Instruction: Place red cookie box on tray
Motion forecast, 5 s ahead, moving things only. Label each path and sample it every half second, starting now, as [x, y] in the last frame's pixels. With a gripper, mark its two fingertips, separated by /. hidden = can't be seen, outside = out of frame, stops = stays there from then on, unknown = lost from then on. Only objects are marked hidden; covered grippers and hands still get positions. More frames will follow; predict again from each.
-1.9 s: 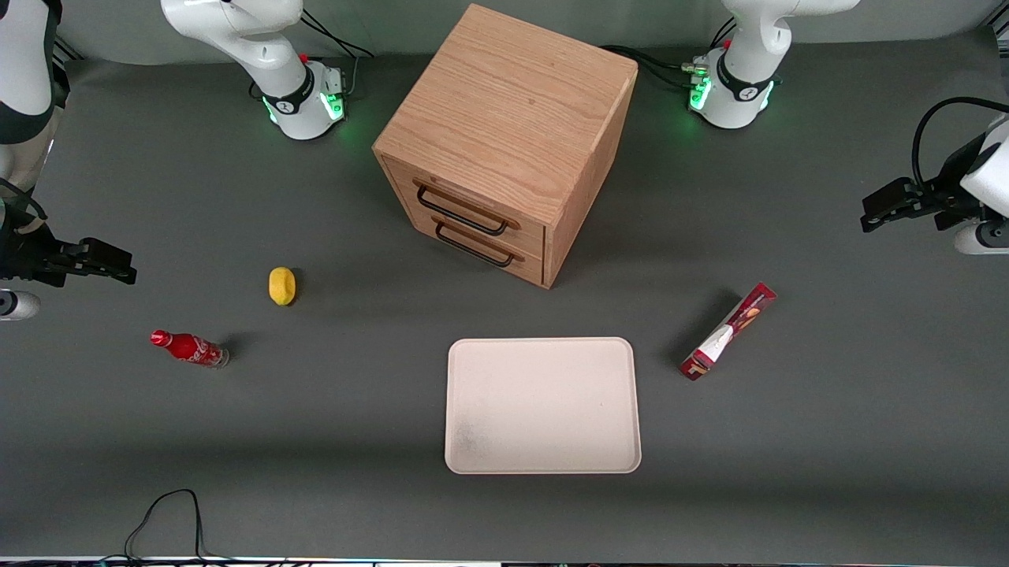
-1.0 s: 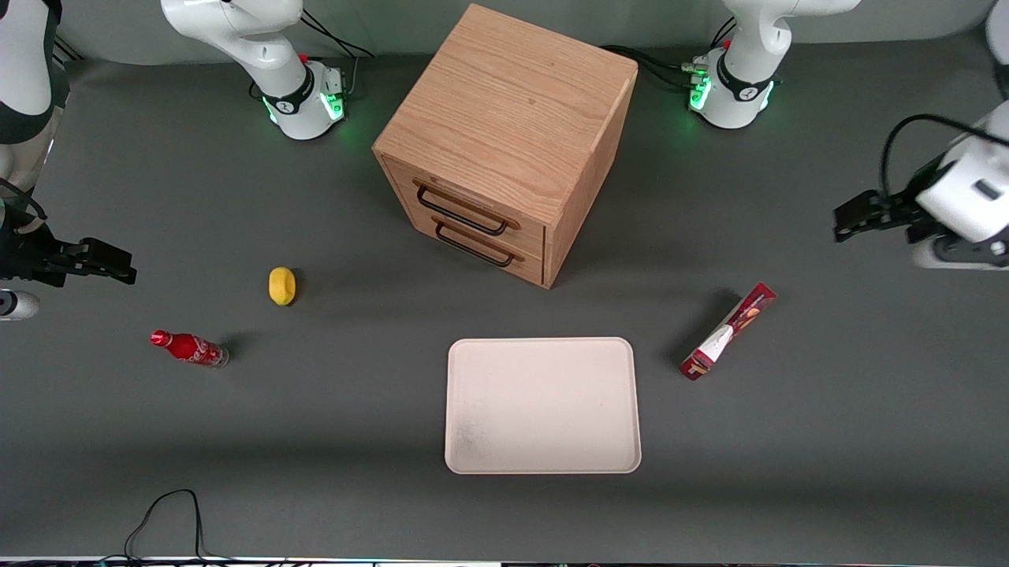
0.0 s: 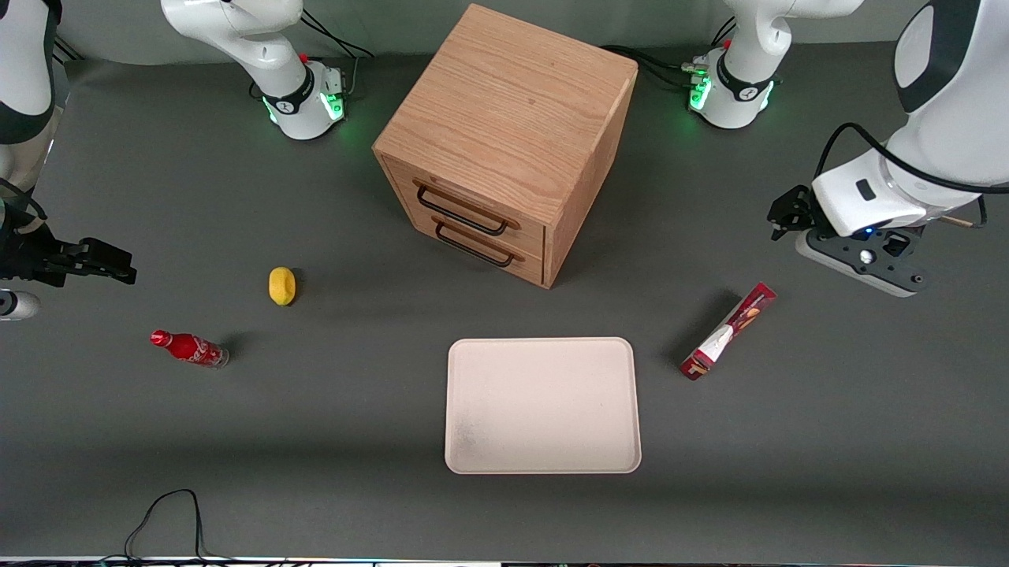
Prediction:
red cookie box: [728, 331] [728, 331] [728, 331] [728, 331] [728, 331] [730, 329] [751, 318] [805, 276] [825, 256] [748, 284] [688, 316]
gripper: [777, 235]/[838, 263] [765, 247]/[818, 280] [727, 285]/[770, 313] [711, 308]/[751, 334] [712, 318]/[739, 336] [726, 327]/[727, 328] [747, 320]/[748, 320] [812, 264]/[814, 265] [834, 240]/[836, 241] [731, 286]/[732, 287] [655, 318]/[657, 318]

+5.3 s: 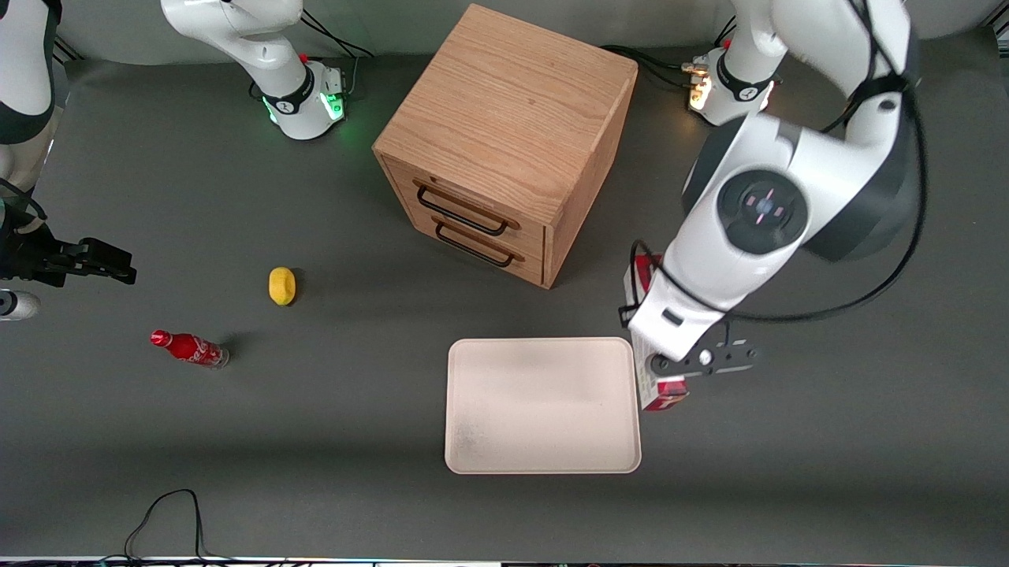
red cookie box: [656, 334] [628, 378] [616, 394] stops
gripper: [651, 330]/[653, 330] [621, 380]/[622, 380] [612, 392]/[613, 392] [613, 394]/[614, 393] [600, 395]/[626, 392] [604, 366]/[652, 360] [625, 290]/[687, 282] [688, 288]/[750, 273] [781, 270]/[843, 258] [852, 246]/[916, 237] [862, 242]/[927, 233]

